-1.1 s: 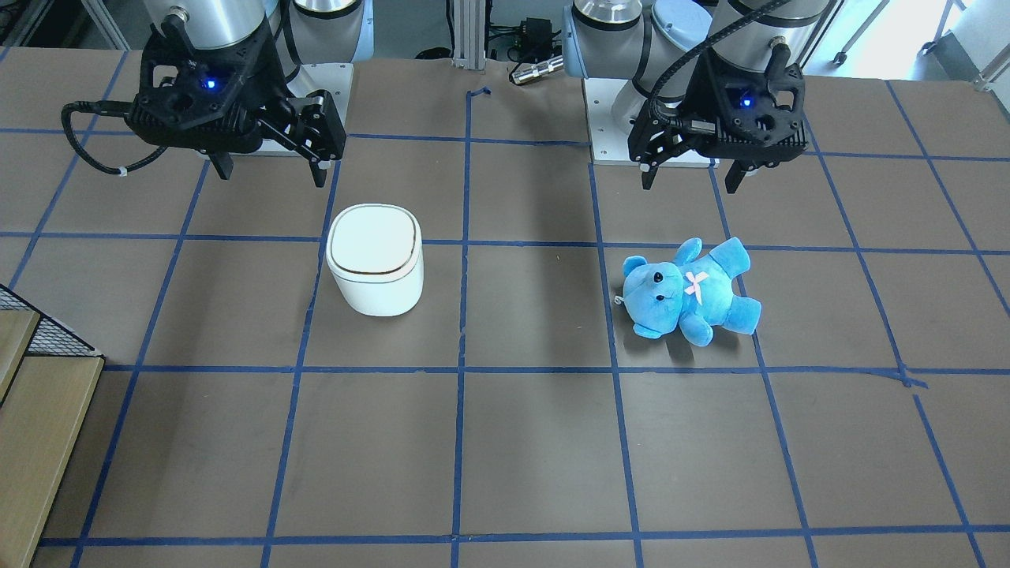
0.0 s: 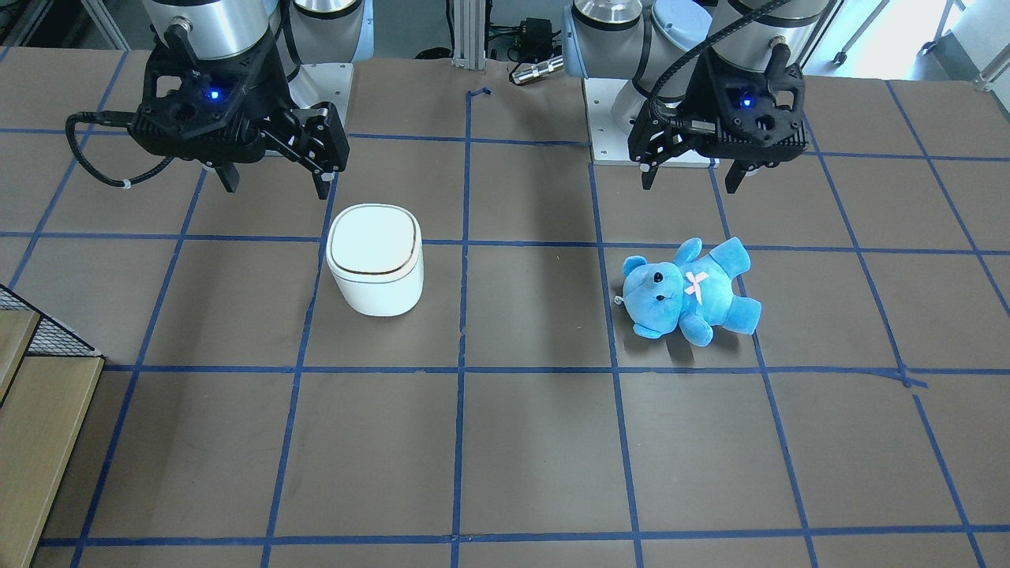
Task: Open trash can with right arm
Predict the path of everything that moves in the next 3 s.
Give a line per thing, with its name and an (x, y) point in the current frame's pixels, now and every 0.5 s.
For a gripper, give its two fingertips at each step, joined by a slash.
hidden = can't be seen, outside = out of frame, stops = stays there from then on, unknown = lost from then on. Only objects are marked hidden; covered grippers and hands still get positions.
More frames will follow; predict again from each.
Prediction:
white trash can lid: (372, 238) (372, 238) (372, 238) (372, 238) (373, 237) (380, 229) (386, 221)
robot's right gripper: (321, 193)/(237, 185) (331, 206)/(297, 202) (346, 223)/(346, 223) (354, 236)/(354, 236) (353, 238)/(353, 238) (355, 198)/(312, 193) (365, 179)/(286, 170)

